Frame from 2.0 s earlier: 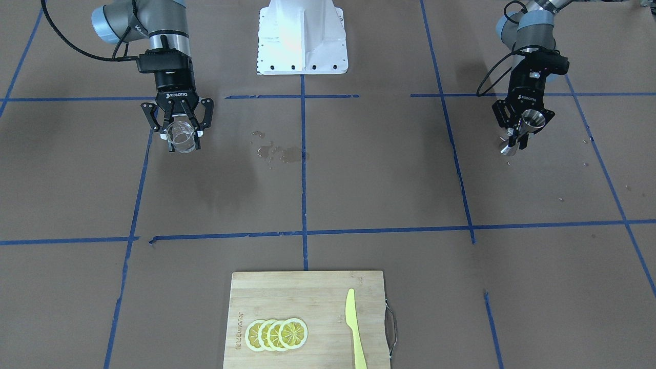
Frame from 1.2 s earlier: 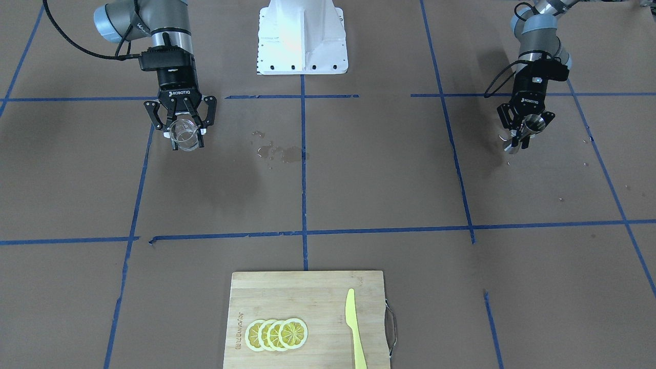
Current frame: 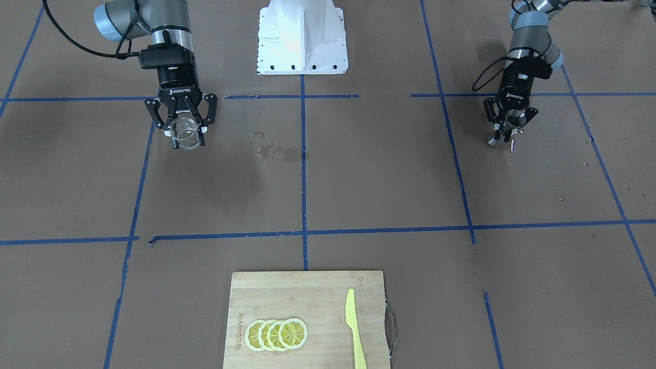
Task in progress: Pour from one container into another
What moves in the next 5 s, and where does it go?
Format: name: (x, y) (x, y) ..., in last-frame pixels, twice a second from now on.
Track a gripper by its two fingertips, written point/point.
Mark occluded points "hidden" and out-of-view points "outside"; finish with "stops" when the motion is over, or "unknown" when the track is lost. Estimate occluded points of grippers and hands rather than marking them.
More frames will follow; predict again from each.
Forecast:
robot's left gripper: (505, 142)/(497, 140) (503, 141)/(496, 140) (504, 141)/(493, 138) (513, 140)/(486, 133) (520, 135)/(487, 127) (520, 122)/(489, 112) (528, 111)/(498, 100) (561, 112)/(532, 100) (584, 119)/(553, 108) (600, 144)/(565, 136) (617, 179)/(578, 173)
robot's right gripper: (201, 146)/(179, 149) (202, 145)/(179, 148) (202, 145)/(179, 148) (202, 145)/(179, 148) (202, 145)/(179, 148) (202, 145)/(179, 148) (200, 146)/(177, 149) (198, 147)/(176, 149) (198, 148)/(176, 151) (197, 152)/(175, 153) (187, 153)/(166, 154)

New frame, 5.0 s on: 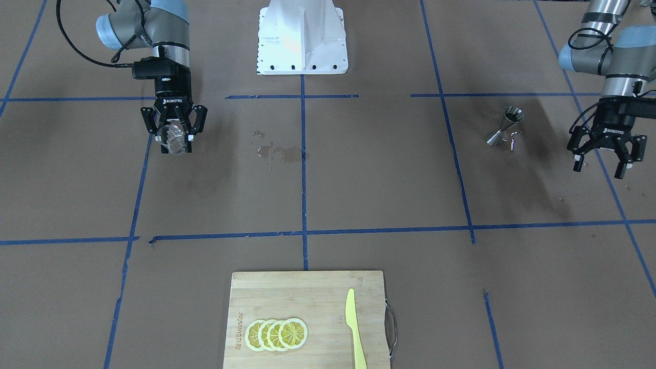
small clear glass cup: (174, 137) (167, 146) (162, 153) (160, 154) (158, 156) (155, 158) (152, 157) stops
robot's left gripper: (616, 177)/(577, 171) (632, 204)/(591, 196) stops
robot's right gripper: (188, 153)/(167, 154) (178, 162)/(158, 161) (172, 169)/(152, 168) (170, 170)/(151, 169) (167, 173)/(148, 172) (166, 173)/(147, 172) (168, 172)/(142, 170) (173, 168)/(139, 166) (174, 166)/(140, 164) (172, 155)/(137, 154) (173, 135)/(138, 136)

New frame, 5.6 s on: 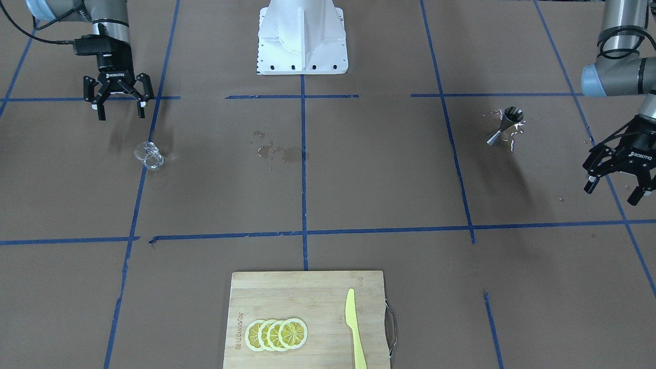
robot's left gripper: (631, 204)/(590, 193) (649, 207)/(605, 197) outside/(653, 202) outside outside outside outside outside outside outside outside
robot's right gripper: (141, 119)/(105, 122) (103, 117)/(65, 120) (68, 132)/(28, 136) (12, 155)/outside outside outside outside outside outside outside outside

